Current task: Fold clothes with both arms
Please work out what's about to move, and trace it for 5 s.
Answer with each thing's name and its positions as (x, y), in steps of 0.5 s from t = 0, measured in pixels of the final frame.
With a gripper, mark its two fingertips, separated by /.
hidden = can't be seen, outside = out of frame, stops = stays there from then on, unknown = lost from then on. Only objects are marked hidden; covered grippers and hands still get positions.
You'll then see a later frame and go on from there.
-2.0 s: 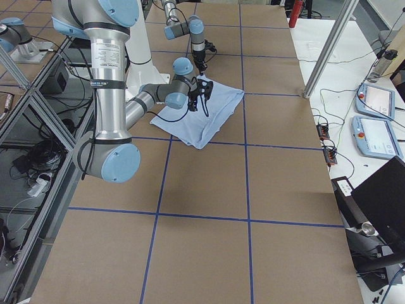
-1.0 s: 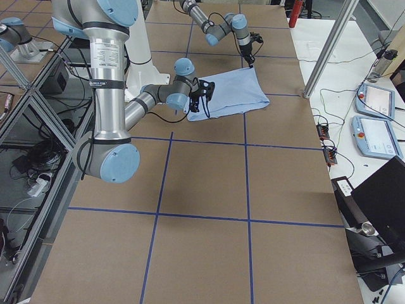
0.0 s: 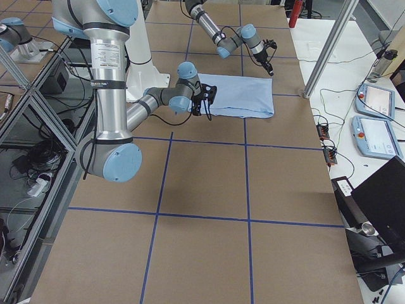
robot's left gripper: (271, 75)/(271, 75) (271, 65)/(276, 69) (258, 57)/(263, 62) (252, 52)/(256, 56) stops
robot's right gripper: (205, 100)/(200, 114) (210, 100)/(206, 113) (213, 98)/(211, 109) (212, 100)/(213, 109) (209, 104)/(211, 113) (208, 106)/(211, 114) (209, 108)/(211, 116) (211, 112)/(214, 119) (215, 111)/(218, 118) (225, 102)/(228, 109) (228, 105)/(231, 112)

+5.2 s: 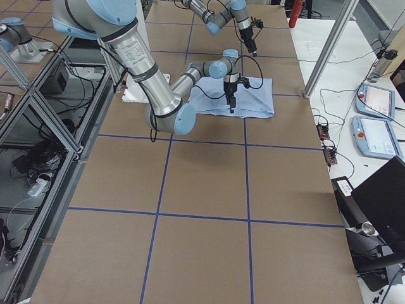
robot's left gripper: (250, 53)/(255, 57) (251, 53)/(255, 57) (250, 53)/(254, 57) (234, 59)/(240, 62) (207, 66)/(213, 69) (196, 71)/(203, 75) (193, 73)/(199, 78) (193, 74)/(199, 78) (196, 76)/(197, 76) (196, 75)/(196, 76) (194, 73)/(194, 73)
robot's right gripper: (228, 106)/(231, 113) (234, 115)/(238, 122) (243, 116)/(248, 123) (238, 104)/(242, 113) (229, 98)/(231, 109) (225, 95)/(226, 106) (225, 95)/(226, 107) (225, 96)/(226, 107) (225, 96)/(226, 108) (224, 98)/(225, 109) (217, 94)/(216, 105)

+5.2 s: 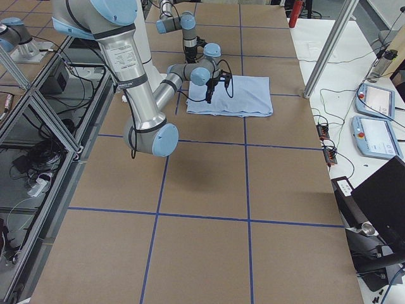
robot's right gripper: (212, 92)/(209, 103) (198, 92)/(192, 102) (193, 98)/(185, 107) (192, 101)/(183, 110) (192, 100)/(184, 109) (192, 100)/(184, 109) (193, 99)/(185, 108) (193, 100)/(185, 109) (192, 101)/(186, 109) (192, 102)/(187, 107) (191, 103)/(191, 104)

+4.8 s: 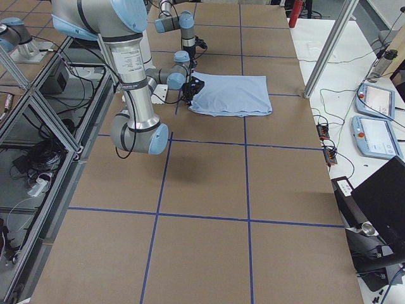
light blue cloth: (229, 94) (224, 92) (219, 90) (214, 89) (217, 89) (222, 89) (224, 89) stops
robot's left gripper: (192, 73)/(192, 73) (191, 71)/(191, 72) (182, 66)/(182, 66) (174, 60)/(174, 60) (191, 58)/(191, 58) (211, 60)/(211, 60) (239, 66)/(240, 66) (245, 61)/(251, 65) (246, 45)/(250, 50) (251, 17)/(252, 23) outside
robot's right gripper: (191, 103)/(189, 105) (192, 102)/(191, 103) (184, 91)/(184, 91) (178, 86)/(177, 87) (200, 87)/(199, 88) (217, 86)/(217, 86) (239, 89)/(238, 91) (255, 86)/(250, 95) (250, 85)/(246, 95) (253, 102)/(254, 114) (244, 149)/(248, 166)

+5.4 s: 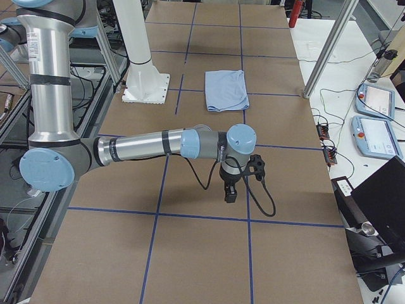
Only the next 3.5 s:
robot's right gripper: (224, 178)/(227, 200) (218, 189)/(220, 211) (218, 193)/(219, 215) (218, 196)/(219, 218) (217, 199)/(218, 222) (219, 198)/(218, 221) (220, 196)/(220, 219) (221, 194)/(220, 217)

